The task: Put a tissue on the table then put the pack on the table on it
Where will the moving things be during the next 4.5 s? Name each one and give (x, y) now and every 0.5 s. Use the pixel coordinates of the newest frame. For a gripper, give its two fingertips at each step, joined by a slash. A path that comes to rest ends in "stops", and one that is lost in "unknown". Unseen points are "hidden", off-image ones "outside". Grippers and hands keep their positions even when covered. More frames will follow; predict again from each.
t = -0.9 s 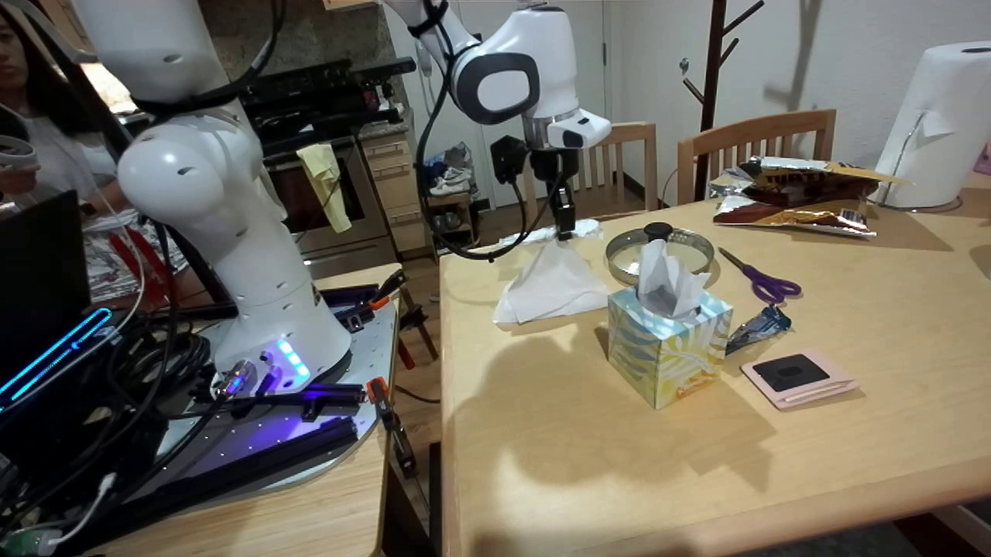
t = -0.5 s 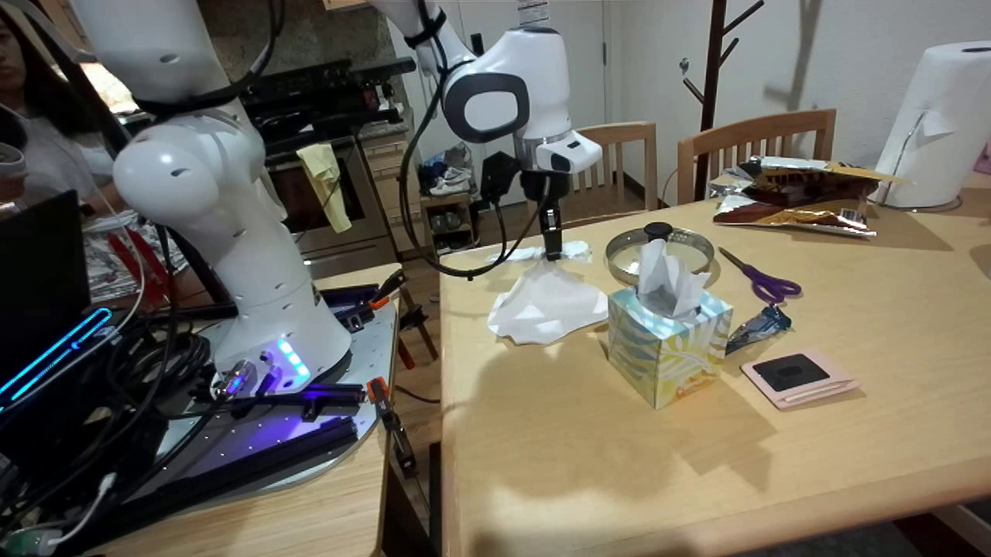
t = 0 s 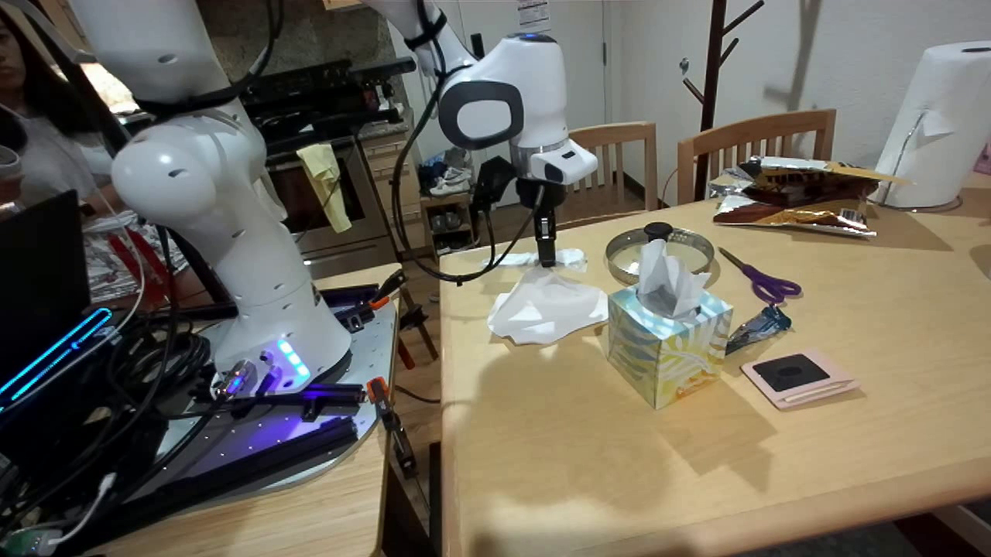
long white packet: (536, 260) (533, 264) (533, 278) (534, 292) (534, 305) (542, 305) stops
gripper: (548, 268)/(548, 263) (546, 272)/(547, 266) (539, 284)/(539, 278) (543, 298)/(541, 292) (550, 312)/(547, 307) (563, 314)/(553, 302) (565, 318)/(544, 295) (566, 305)/(544, 282) (542, 287)/(525, 265) (521, 264)/(505, 245)

